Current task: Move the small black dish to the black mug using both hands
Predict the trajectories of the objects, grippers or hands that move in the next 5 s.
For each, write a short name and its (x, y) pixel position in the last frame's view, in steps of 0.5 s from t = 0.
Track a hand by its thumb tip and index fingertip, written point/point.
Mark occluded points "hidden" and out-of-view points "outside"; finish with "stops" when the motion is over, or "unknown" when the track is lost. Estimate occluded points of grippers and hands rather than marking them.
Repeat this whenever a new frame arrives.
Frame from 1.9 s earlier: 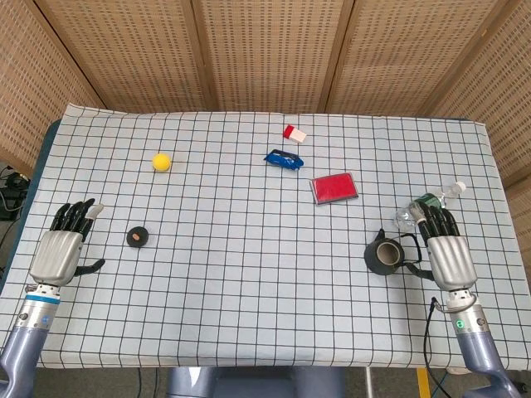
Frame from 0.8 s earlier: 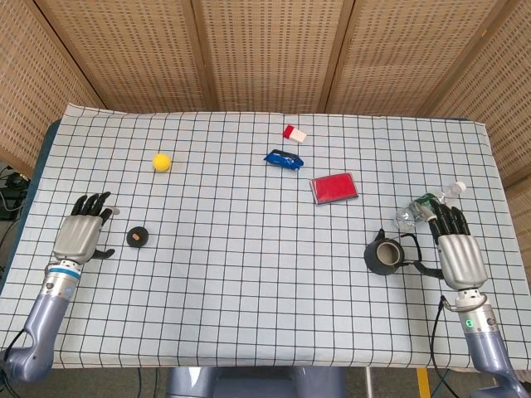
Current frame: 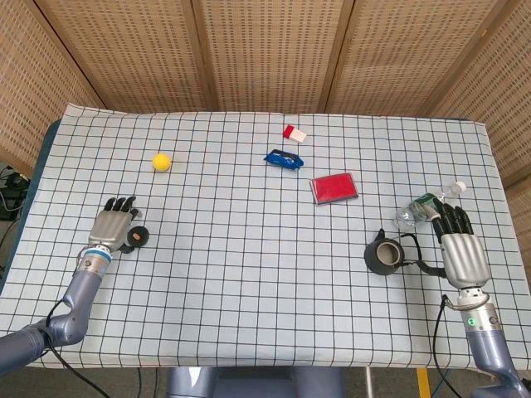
small black round dish (lid): (138, 237) (139, 235) (143, 235) (181, 219) (242, 217) (275, 220) stops
left robot hand: (131, 249)/(139, 216) (137, 248)/(144, 220) (141, 245)/(149, 220) (178, 231)/(188, 204) (238, 228)/(251, 203) (266, 232)/(287, 194) (232, 230)/(251, 182) (130, 245)/(134, 192) (119, 253)/(118, 197) (120, 257)/(120, 200) (120, 257)/(119, 200)
right robot hand: (418, 262)/(426, 204) (418, 262)/(426, 204) (418, 262)/(426, 204) (420, 260)/(431, 202) (428, 255)/(445, 196) (437, 252)/(455, 186) (433, 255)/(449, 195) (421, 260)/(432, 203) (365, 241)/(369, 197) (314, 237)/(309, 200) (287, 234)/(280, 204)

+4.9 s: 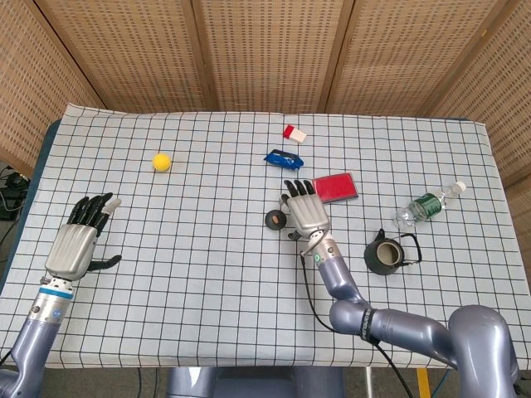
small black round dish (lid): (275, 220) (275, 220) (275, 220) (275, 220) (277, 219) (303, 217) (351, 219) (372, 232) (379, 241) (383, 245) (387, 249)
right robot hand: (289, 235)/(281, 204) (280, 232)/(273, 206) (276, 231)/(269, 206) (278, 231)/(271, 206) (279, 231)/(272, 205) (305, 229)/(298, 202) (351, 233)/(347, 204) (371, 245)/(368, 218) (379, 253)/(376, 226) (382, 257)/(381, 231) (386, 260)/(384, 232)

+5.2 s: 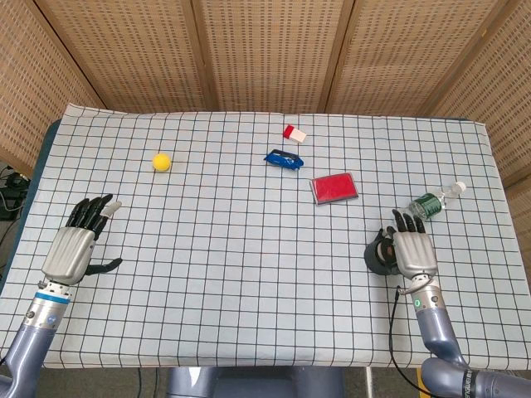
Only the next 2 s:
right robot hand: (387, 262)/(386, 233) (391, 269)/(385, 229) (391, 273)/(386, 239) (391, 279)/(385, 245) (387, 281)/(379, 250)

